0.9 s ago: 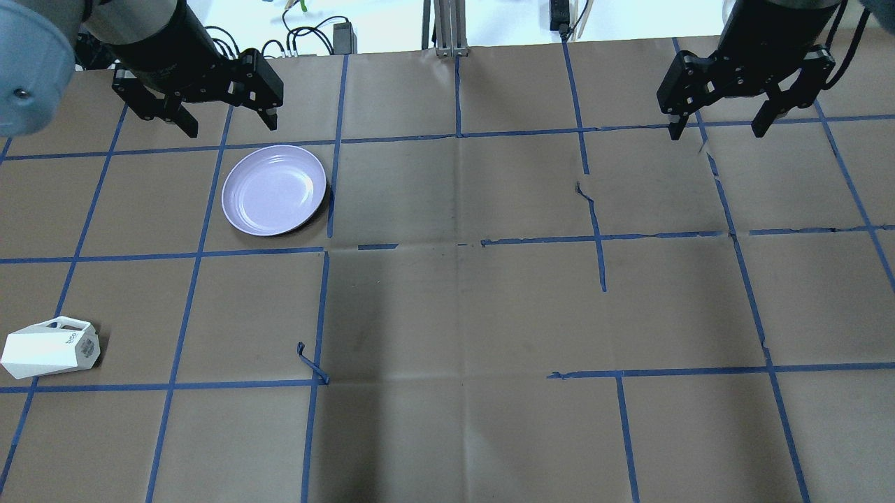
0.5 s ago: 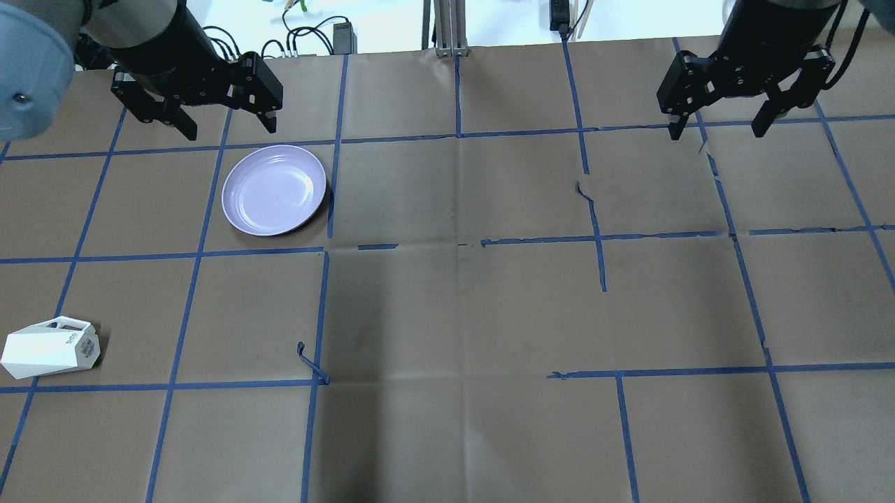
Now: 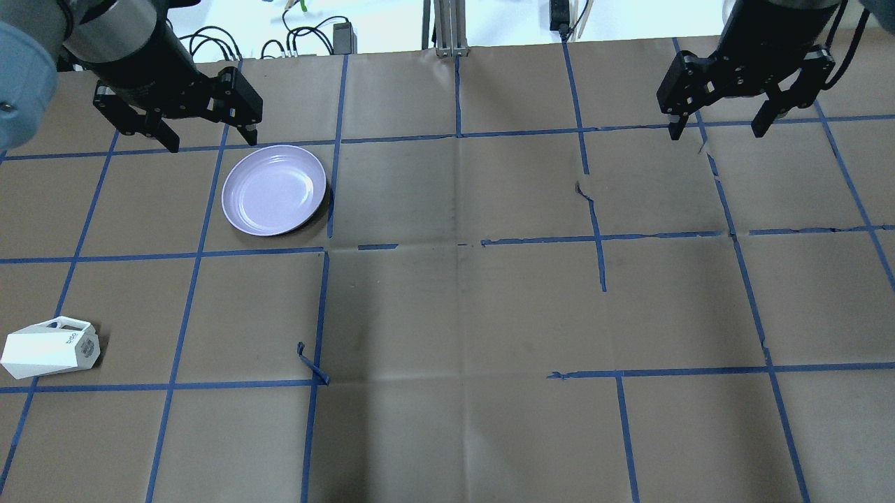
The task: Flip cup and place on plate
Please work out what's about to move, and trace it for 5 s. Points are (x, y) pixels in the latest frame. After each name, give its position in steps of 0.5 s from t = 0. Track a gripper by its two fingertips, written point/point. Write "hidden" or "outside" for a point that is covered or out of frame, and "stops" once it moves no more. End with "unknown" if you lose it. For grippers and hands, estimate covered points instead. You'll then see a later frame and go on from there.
white faceted cup: (50, 348) (50, 348) (50, 348) (50, 348) (50, 348) (50, 348) (50, 348) (44, 342) (34, 333) (32, 285) (69, 227)
robot's left gripper: (179, 147)/(251, 140) (85, 158)/(156, 151) outside/(50, 181) outside outside outside (19, 338)/(18, 338) (40, 346)/(35, 348) (28, 334)/(28, 335) (14, 289)/(14, 289) (53, 226)/(54, 226)

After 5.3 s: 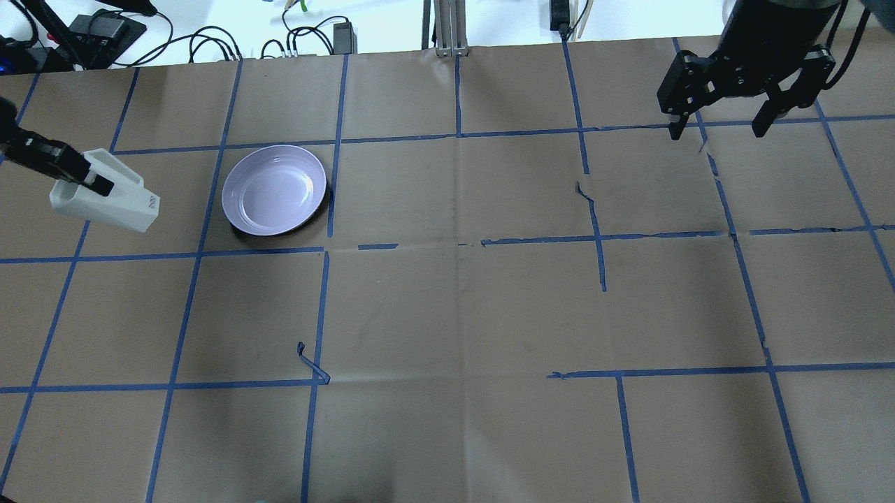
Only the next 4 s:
white faceted cup: (106, 193) (179, 166) (230, 172) (248, 180) (257, 185) stops
robot's left gripper: (110, 193)/(111, 193) (210, 167)/(212, 167) (253, 169)/(254, 170) (271, 181)/(273, 182) (277, 184)/(279, 185) (276, 181)/(290, 189) (264, 154)/(304, 173) (271, 134)/(325, 147) (232, 149)/(300, 158)

